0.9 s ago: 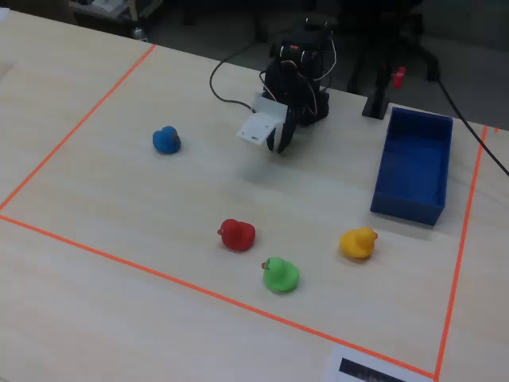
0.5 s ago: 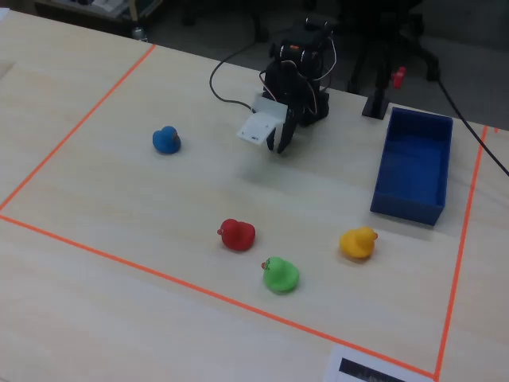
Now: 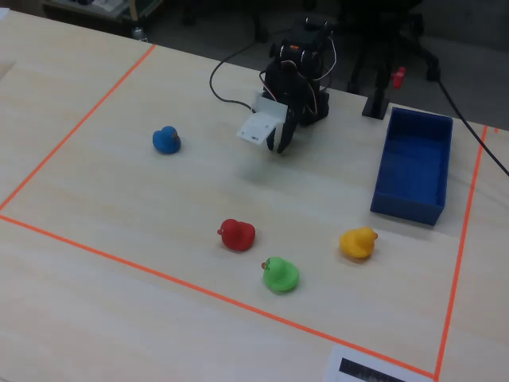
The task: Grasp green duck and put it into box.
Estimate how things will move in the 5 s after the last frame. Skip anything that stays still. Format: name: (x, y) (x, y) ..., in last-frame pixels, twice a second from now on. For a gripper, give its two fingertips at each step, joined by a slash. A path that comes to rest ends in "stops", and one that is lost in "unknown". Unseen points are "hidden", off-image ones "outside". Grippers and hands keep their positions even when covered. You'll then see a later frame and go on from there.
gripper: (274, 153)/(276, 154) (274, 153)/(276, 154) (274, 153)/(276, 154) (274, 153)/(276, 154) (274, 153)/(276, 154) (276, 153)/(276, 154) (246, 156)/(266, 162) (238, 192)/(269, 198) (260, 198)/(296, 204) (270, 227)/(306, 232) (254, 260)/(291, 267)

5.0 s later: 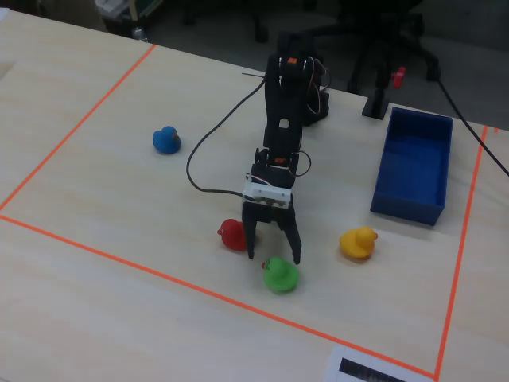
green rubber duck: (280, 275) (274, 271) (269, 268) (294, 242) (364, 183) (407, 151) (411, 159) (415, 164) stops
gripper: (254, 260)/(291, 267) (250, 268)/(285, 274) (252, 276)/(269, 279) (263, 232)/(268, 233) (359, 166)/(364, 167) (407, 149)/(413, 149) (415, 157)/(420, 158) (393, 171)/(422, 174) (320, 149)/(320, 149) (275, 145)/(275, 145) (266, 160)/(266, 160)

